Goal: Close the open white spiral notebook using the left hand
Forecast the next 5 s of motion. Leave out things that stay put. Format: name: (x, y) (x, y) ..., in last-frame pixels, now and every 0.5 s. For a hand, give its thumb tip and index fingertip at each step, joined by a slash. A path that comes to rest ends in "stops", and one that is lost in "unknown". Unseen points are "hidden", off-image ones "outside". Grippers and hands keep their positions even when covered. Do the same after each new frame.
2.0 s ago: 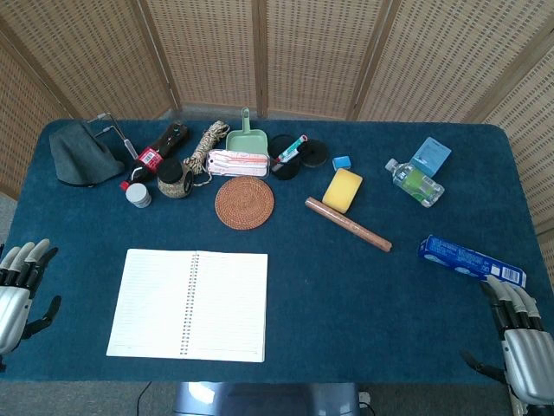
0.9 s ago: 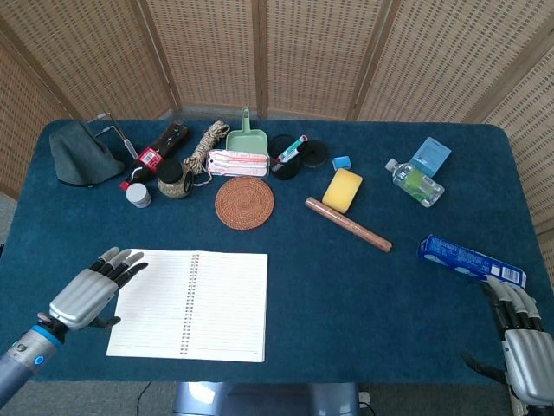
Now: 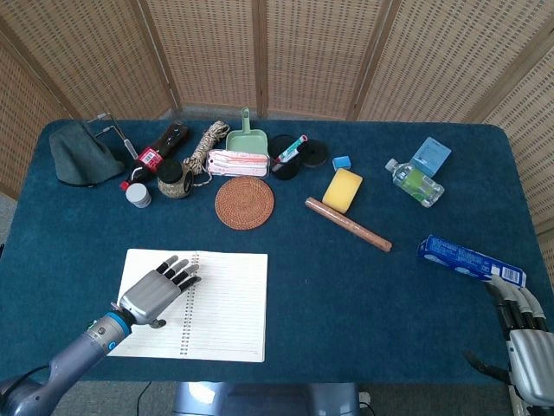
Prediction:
white spiral notebook: (190, 304) (187, 306) (172, 316) (159, 332) stops
left robot hand: (165, 322)/(201, 278) (158, 339)/(196, 295) (139, 350)/(177, 304) (122, 365)/(162, 319) (112, 364)/(156, 321) (95, 395)/(141, 364) (84, 412)/(126, 389) (86, 405)/(116, 382) (97, 400)/(126, 378) (103, 395)/(131, 374) (106, 390)/(124, 374)
right robot hand: (465, 352)/(486, 283) (465, 351)/(486, 283) (463, 353)/(485, 283) (462, 353)/(482, 283) (459, 353)/(479, 283) (457, 353)/(475, 284) (457, 353)/(474, 284) (455, 354)/(471, 286) stops

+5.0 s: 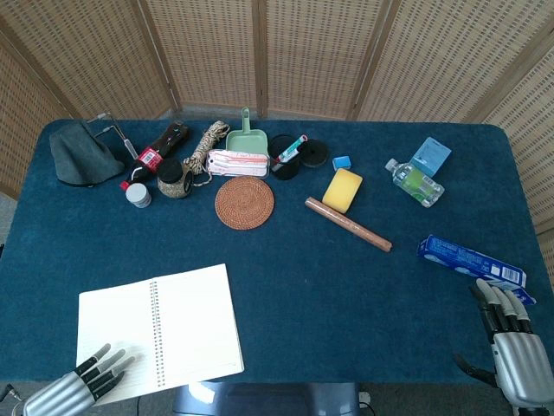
white spiral notebook: (158, 333) (151, 322) (157, 316) (183, 312) (208, 304) (213, 304) (232, 301) (235, 297) stops
left robot hand: (106, 390)/(124, 374) (87, 357)/(91, 348) (97, 351)/(104, 347) (138, 355)/(145, 354) (171, 354)/(179, 351) (182, 357)/(190, 358) (207, 351)/(217, 350) (219, 340)/(252, 330) (226, 324)/(262, 304) (228, 308)/(260, 285) (221, 286)/(247, 256)

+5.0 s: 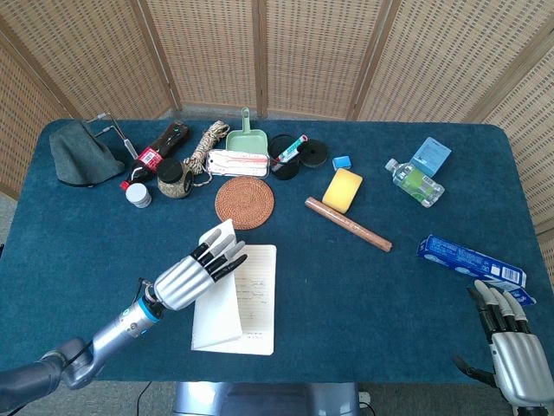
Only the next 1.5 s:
left robot hand: (221, 286)/(247, 256) (235, 286)/(266, 259) (229, 290)/(261, 261) (154, 295)/(172, 250)

